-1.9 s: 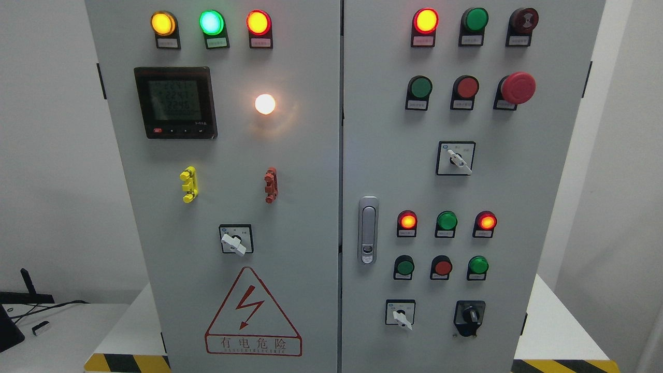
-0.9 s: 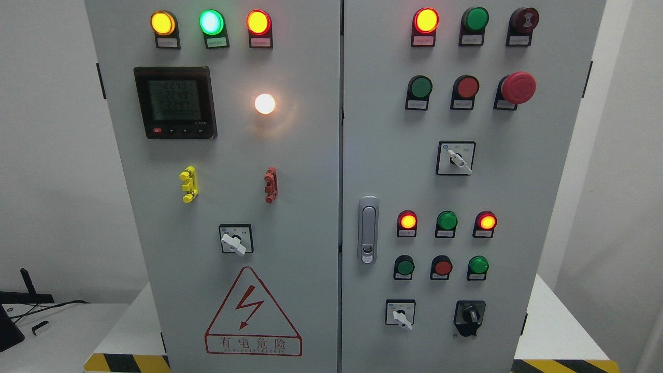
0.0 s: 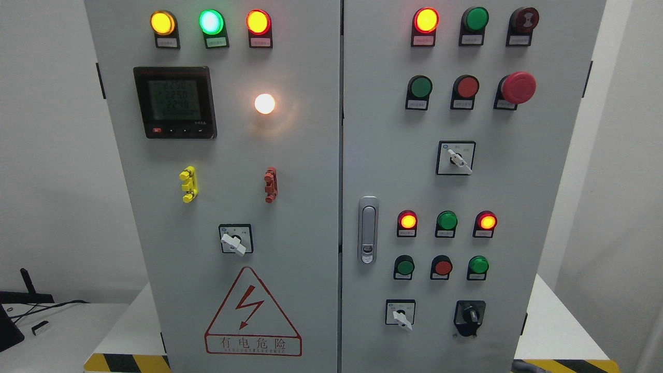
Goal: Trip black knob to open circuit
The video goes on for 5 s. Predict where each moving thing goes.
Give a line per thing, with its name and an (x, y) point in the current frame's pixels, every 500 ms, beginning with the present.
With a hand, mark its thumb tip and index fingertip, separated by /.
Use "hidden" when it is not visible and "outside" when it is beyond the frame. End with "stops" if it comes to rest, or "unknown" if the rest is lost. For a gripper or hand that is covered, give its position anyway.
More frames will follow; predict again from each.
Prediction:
grey five-fingered robot hand: (492, 372)/(514, 363) (482, 363)/(501, 354) (474, 351)/(492, 343) (475, 344)/(492, 338) (476, 340)/(493, 334) (474, 336)/(490, 330) (468, 332)/(483, 327) (464, 331)/(478, 327) stops

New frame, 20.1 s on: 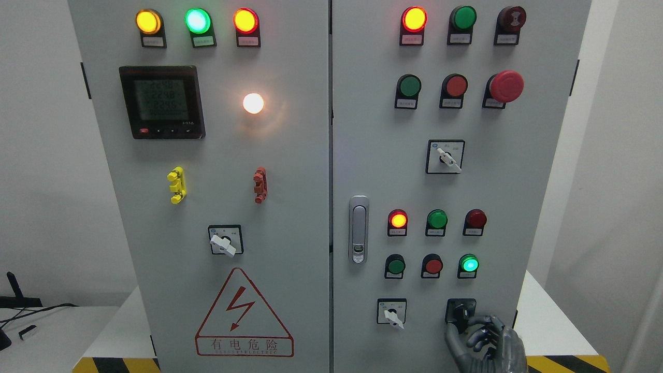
grey five-fingered robot hand: (451, 323)/(467, 321) (452, 323)/(467, 320) (452, 323)/(467, 319) (452, 324)/(468, 318) (453, 324)/(468, 317) (456, 324)/(472, 315) (460, 324)/(478, 313) (464, 324)/(483, 311) (467, 331)/(486, 317) (469, 343)/(488, 328) (471, 358)/(489, 341)

